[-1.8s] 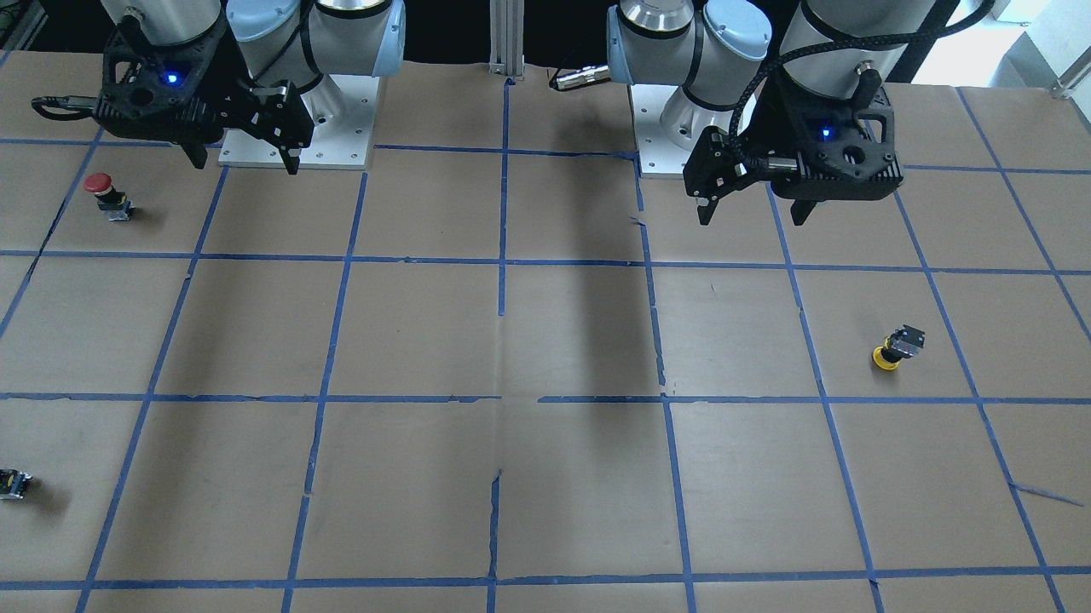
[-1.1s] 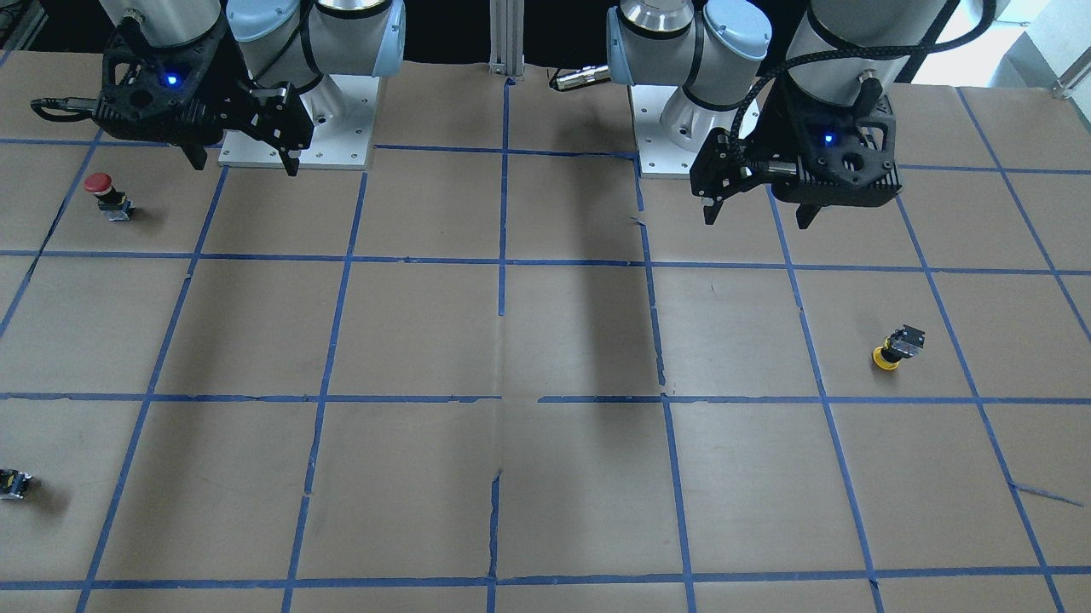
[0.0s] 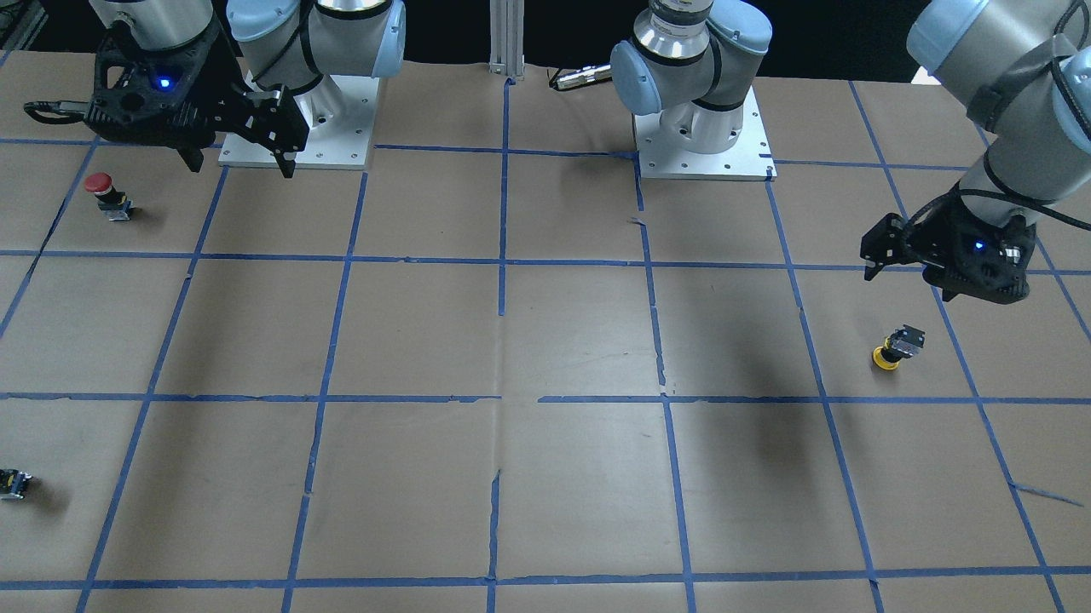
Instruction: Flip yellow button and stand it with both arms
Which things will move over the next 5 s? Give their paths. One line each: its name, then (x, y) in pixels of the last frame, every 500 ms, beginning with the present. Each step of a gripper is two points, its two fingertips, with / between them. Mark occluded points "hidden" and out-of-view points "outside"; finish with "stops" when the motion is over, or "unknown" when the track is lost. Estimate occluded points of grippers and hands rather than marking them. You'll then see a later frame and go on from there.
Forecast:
yellow push button: (898, 347) (898, 347) (898, 347) (898, 347) (898, 347) (898, 347) (886, 342) (850, 327) (814, 312) (733, 289) (605, 258)
robot's left gripper: (938, 294)/(867, 276) (963, 321)/(899, 302) (955, 352)/(895, 331) (933, 348)/(879, 328) (941, 353)/(884, 334) (935, 354)/(879, 334) (927, 351)/(883, 335) (922, 349)/(896, 339) (879, 321)/(854, 308) (745, 293)/(724, 278) (612, 259)/(597, 240)
robot's right gripper: (287, 173)/(204, 167) (297, 174)/(217, 167) (303, 172)/(225, 166) (302, 180)/(224, 174) (296, 181)/(216, 175) (310, 178)/(231, 175) (318, 187)/(242, 184) (318, 189)/(242, 186) (318, 196)/(244, 188) (362, 227)/(313, 201) (377, 241)/(356, 202)

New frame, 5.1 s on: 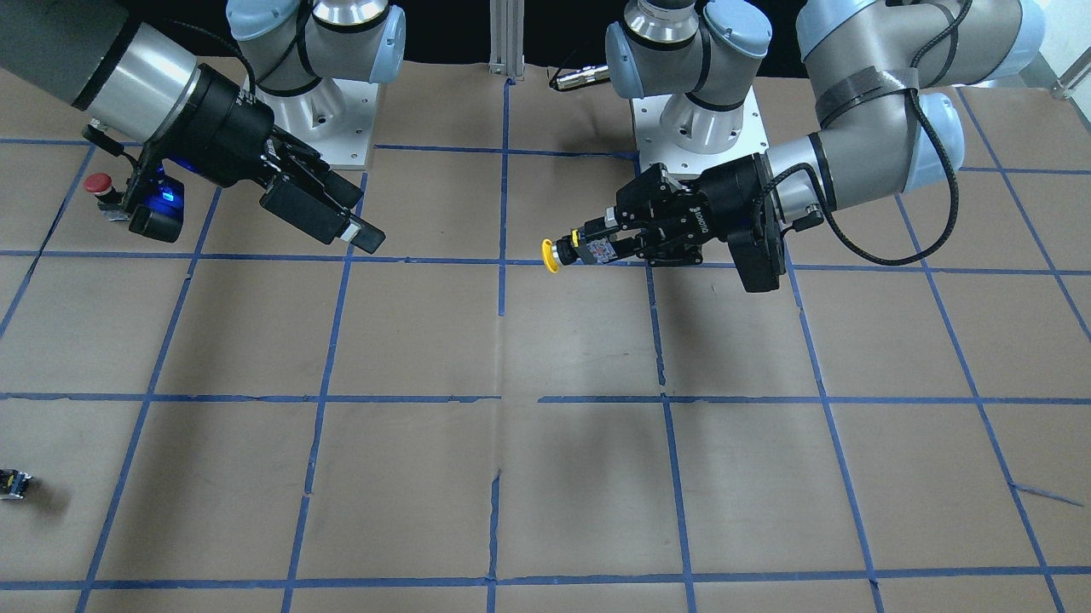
yellow push button: (580, 252) (537, 224) (507, 203) (505, 200) (503, 198) (502, 198) (500, 198) (498, 199) (430, 215) (321, 240) (213, 266)
robot's left gripper: (596, 252)/(583, 232) (543, 222)/(539, 202) (525, 208)/(522, 188) (523, 204)/(520, 185) (521, 201)/(519, 181) (521, 201)/(519, 181) (521, 201)/(519, 181) (521, 201)/(519, 181) (536, 211)/(530, 168) (575, 241)/(544, 206) (638, 259)/(582, 233)
robot's right gripper: (379, 242)/(361, 201) (400, 231)/(386, 188) (423, 216)/(409, 175) (467, 215)/(447, 175) (476, 222)/(456, 179) (482, 217)/(464, 175) (487, 210)/(477, 187) (488, 207)/(480, 188) (451, 224)/(446, 204) (323, 267)/(318, 248) (196, 281)/(184, 263)

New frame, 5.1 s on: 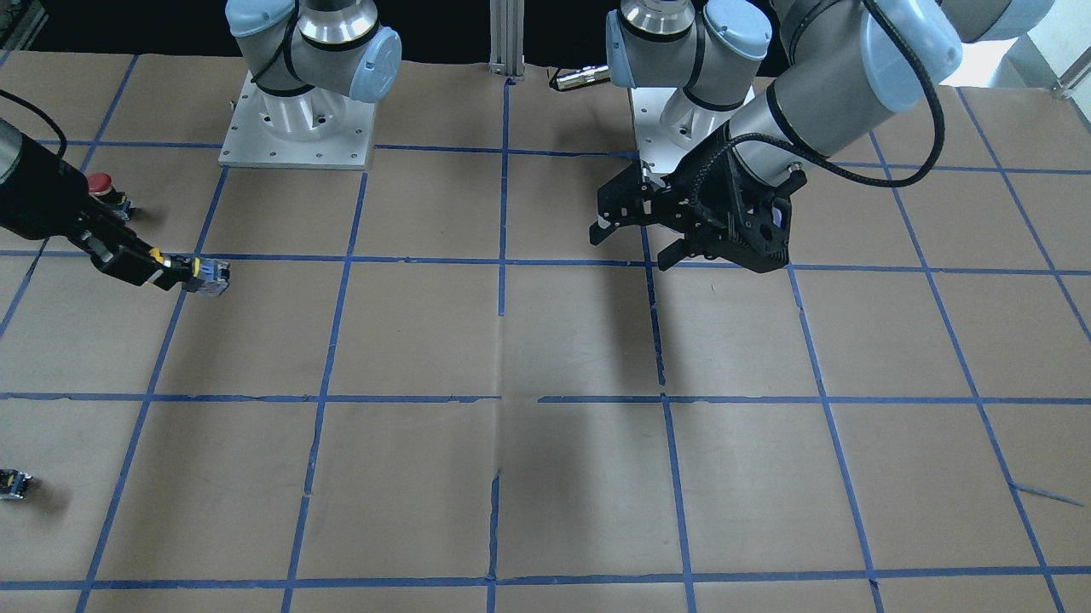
yellow push button: (191, 271) (107, 294) (49, 311) (56, 315) (62, 318) (65, 321) (68, 320) stops
robot's left gripper: (658, 262)/(596, 239) (740, 256)/(666, 245) (762, 248)/(684, 240) (771, 244)/(692, 237) (769, 245)/(690, 238) (768, 245)/(689, 238) (769, 240)/(690, 233) (772, 236)/(692, 229) stops
robot's right gripper: (171, 281)/(158, 263) (58, 297)/(45, 274) (23, 316)/(14, 291) (25, 324)/(18, 298) (32, 327)/(24, 302) (47, 327)/(37, 303) (47, 331)/(33, 299) (45, 339)/(21, 284) (30, 343)/(0, 289) (71, 304)/(14, 259) (226, 218)/(146, 194)

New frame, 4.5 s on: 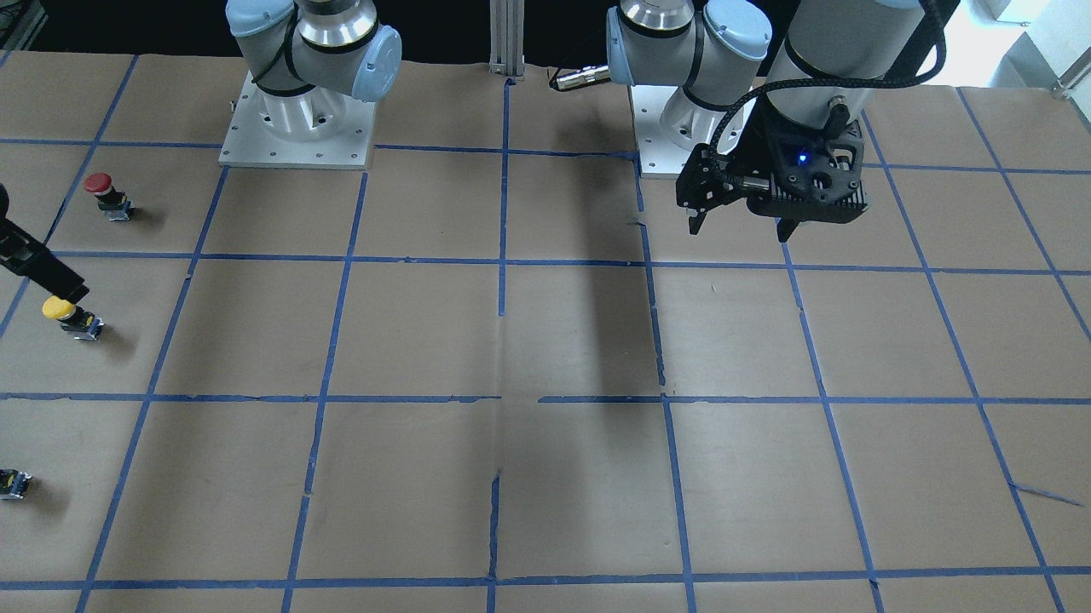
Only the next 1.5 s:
robot's right gripper: (78, 298)/(20, 254) (237, 214)/(156, 191) (299, 199)/(219, 184) (298, 200)/(218, 188)

